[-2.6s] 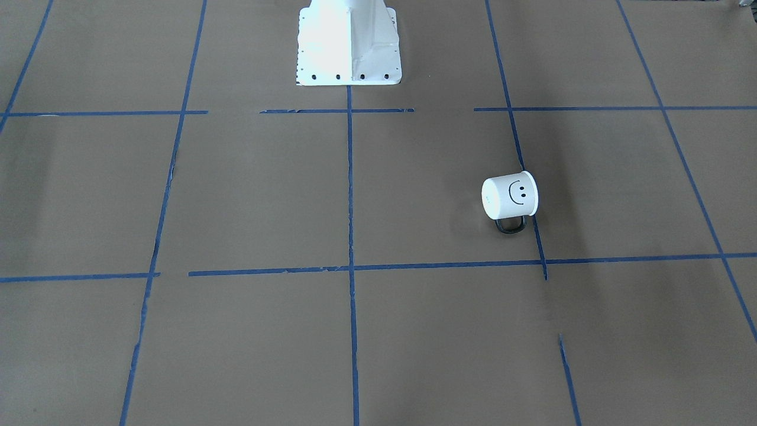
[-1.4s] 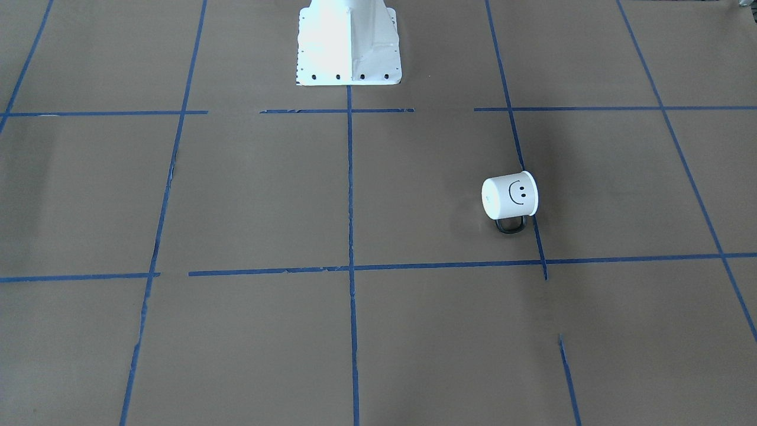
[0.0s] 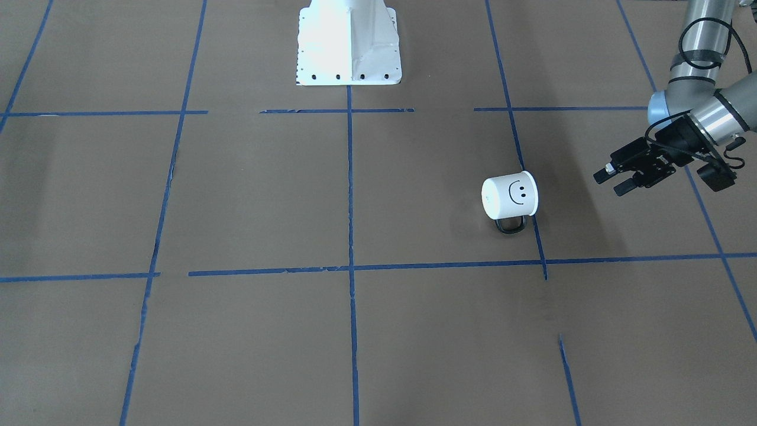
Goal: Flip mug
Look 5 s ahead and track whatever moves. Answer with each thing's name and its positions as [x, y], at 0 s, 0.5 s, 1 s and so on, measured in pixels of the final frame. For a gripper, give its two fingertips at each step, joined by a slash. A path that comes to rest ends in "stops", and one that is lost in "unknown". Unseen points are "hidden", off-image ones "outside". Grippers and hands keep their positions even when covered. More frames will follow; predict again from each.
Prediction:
white smiley mug with black handle: [510, 198] [510, 198] [510, 198] [510, 198] [510, 198] [510, 198] [508, 198] [507, 198] [505, 198] [495, 196] [475, 194]
robot's left gripper: [615, 194]/[595, 181] [589, 191]/[577, 178] [572, 188]/[567, 173] [555, 186]/[552, 171] [534, 186]/[530, 171] [521, 193]/[516, 178] [515, 195]/[509, 182] [508, 193]/[505, 187] [505, 191]/[503, 187] [501, 188]/[500, 187] [485, 185]/[484, 184]

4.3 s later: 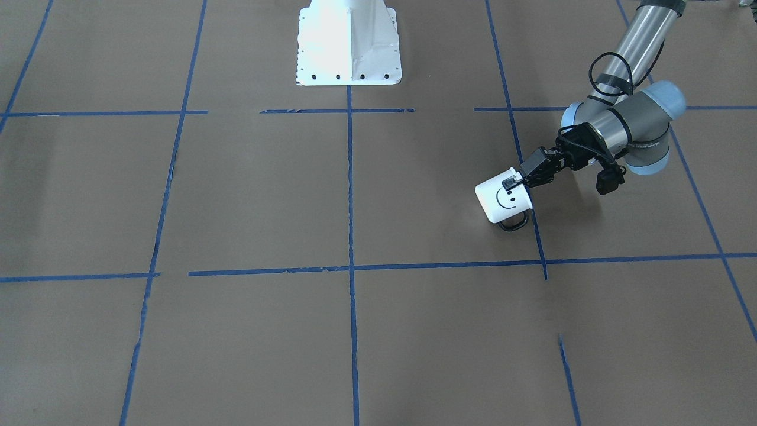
white smiley mug with black handle: [504, 198] [484, 195] [465, 192] [443, 191] [410, 193] [376, 189] [350, 186] stops
robot's left gripper: [503, 190]/[502, 188] [494, 186]/[494, 185] [469, 184]/[468, 183] [436, 183]/[434, 182] [395, 185]/[392, 185] [359, 175]/[355, 174] [324, 180]/[321, 180] [327, 181]/[324, 181] [330, 182]/[327, 182] [337, 183]/[322, 180] [355, 169]/[314, 158]

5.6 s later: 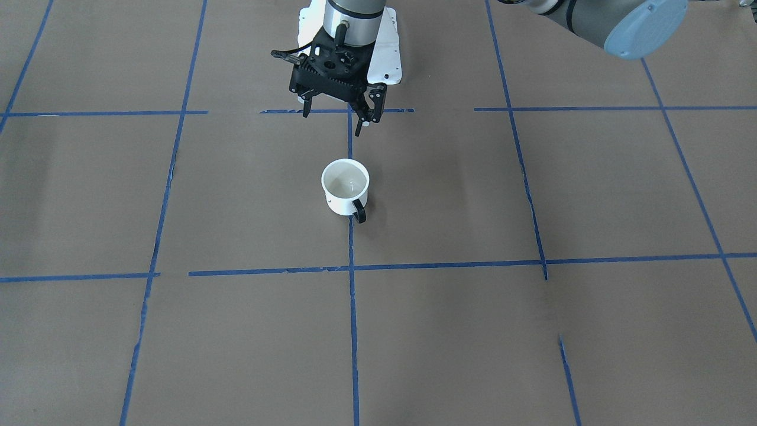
robot's left gripper: [356, 135]/[309, 117] [409, 149]/[356, 132] [528, 185]/[471, 167] [626, 203]/[570, 187] [698, 199]/[642, 189] outside/[721, 191] outside outside stops

